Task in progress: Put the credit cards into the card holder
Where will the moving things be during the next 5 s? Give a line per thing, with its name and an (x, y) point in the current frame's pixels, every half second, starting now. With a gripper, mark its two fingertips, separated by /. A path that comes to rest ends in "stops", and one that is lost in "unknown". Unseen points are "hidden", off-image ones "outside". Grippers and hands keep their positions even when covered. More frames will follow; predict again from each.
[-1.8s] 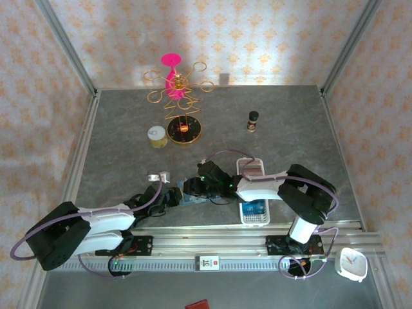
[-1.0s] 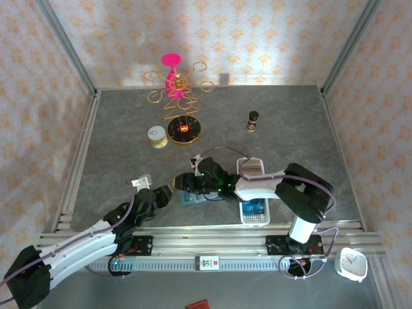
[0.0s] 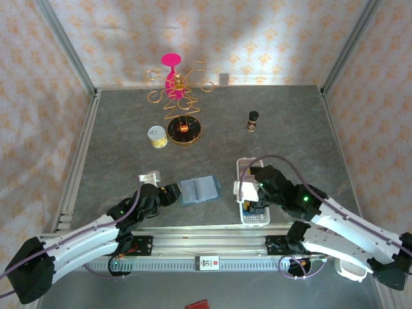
blue credit card: (254, 208) (254, 208) (254, 208) hidden hidden hidden hidden hidden hidden (241, 194) (204, 174)
robot's left gripper: (167, 189)/(178, 186) (167, 189)/(178, 186) (168, 189)/(178, 186) (168, 189)/(178, 186) (168, 189)/(178, 186) (168, 189)/(179, 186) (169, 190)/(179, 187) (169, 190)/(180, 188) (170, 188)/(181, 185) (173, 185)/(181, 183) (178, 190)/(181, 190)
robot's right gripper: (245, 200)/(248, 174) (256, 207)/(254, 183) (255, 209)/(252, 185) (254, 209)/(250, 186) (254, 203)/(251, 185) (254, 202)/(252, 189) (254, 199)/(253, 191) (254, 196)/(254, 192) (255, 196)/(255, 196) (235, 176)/(235, 176) (207, 177)/(207, 177)

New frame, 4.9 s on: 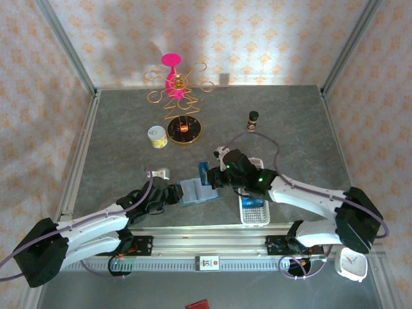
blue credit card: (204, 173) (202, 178) (201, 182) (200, 184) (200, 186) (200, 188) (200, 188) (198, 188) (196, 188) (194, 189) (191, 190)
robot's right gripper: (207, 174)/(207, 174) (204, 183)/(204, 183) (203, 184)/(203, 184) (204, 184)/(204, 184) (205, 185)/(205, 185) (202, 188)/(202, 188) (202, 189)/(204, 189) (200, 189)/(201, 190) (199, 189)/(200, 189) (198, 189)/(204, 189) (198, 190)/(199, 190)

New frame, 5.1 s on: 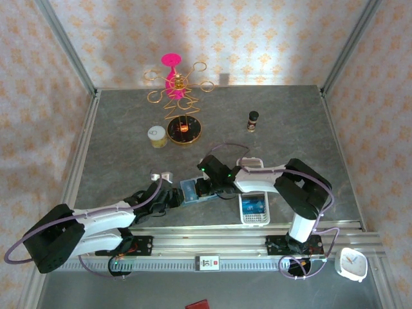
robot's right gripper: (197, 191)/(198, 191) (201, 187)/(205, 186) (208, 190)/(216, 190) (200, 190)/(209, 189) (191, 190)/(199, 190) (179, 186)/(186, 187) (190, 182)/(200, 182) (206, 191)/(217, 191) (200, 190)/(211, 190) (193, 189)/(205, 190) (190, 190)/(205, 190)

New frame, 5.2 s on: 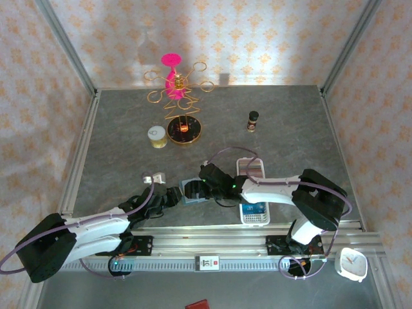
blue credit card: (253, 207) (253, 207) (253, 207) (253, 207) hidden hidden hidden hidden hidden hidden (214, 167)
robot's right gripper: (188, 190)/(205, 190) (200, 180)/(217, 167) (251, 203)/(254, 178) (256, 207)/(255, 184) (255, 204)/(254, 181) (255, 200)/(254, 185) (253, 198)/(253, 189) (254, 196)/(254, 191) (255, 194)/(255, 194) (247, 194)/(247, 194) (220, 167)/(220, 167)

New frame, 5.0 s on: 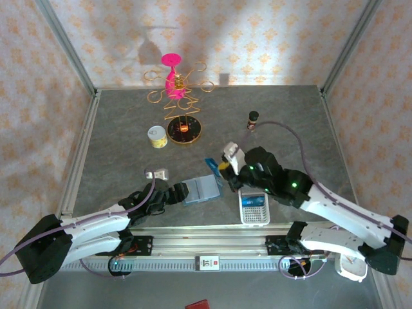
blue credit card: (214, 167) (210, 173) (206, 178) (203, 182) (202, 182) (201, 182) (201, 185) (201, 188) (198, 189) (191, 190) (190, 192)
robot's right gripper: (220, 167)/(220, 167) (209, 183)/(209, 183) (208, 181)/(208, 181) (207, 180)/(207, 180) (206, 179)/(206, 179) (207, 181)/(207, 181) (211, 183)/(211, 183) (209, 186)/(209, 186) (205, 189)/(205, 189) (197, 190)/(197, 190) (197, 187)/(203, 187)

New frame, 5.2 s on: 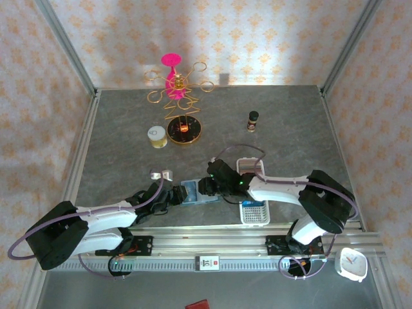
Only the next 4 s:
robot's left gripper: (178, 191)/(185, 190) (179, 191)/(185, 190) (179, 191)/(185, 190) (179, 191)/(185, 190) (179, 191)/(185, 190) (178, 192)/(184, 190) (172, 191)/(177, 189) stops
robot's right gripper: (201, 186)/(209, 186) (206, 191)/(215, 190) (203, 189)/(212, 189) (203, 191)/(212, 190) (198, 190)/(208, 189) (183, 187)/(192, 188) (192, 171)/(201, 170) (228, 190)/(238, 164) (253, 203)/(253, 180)

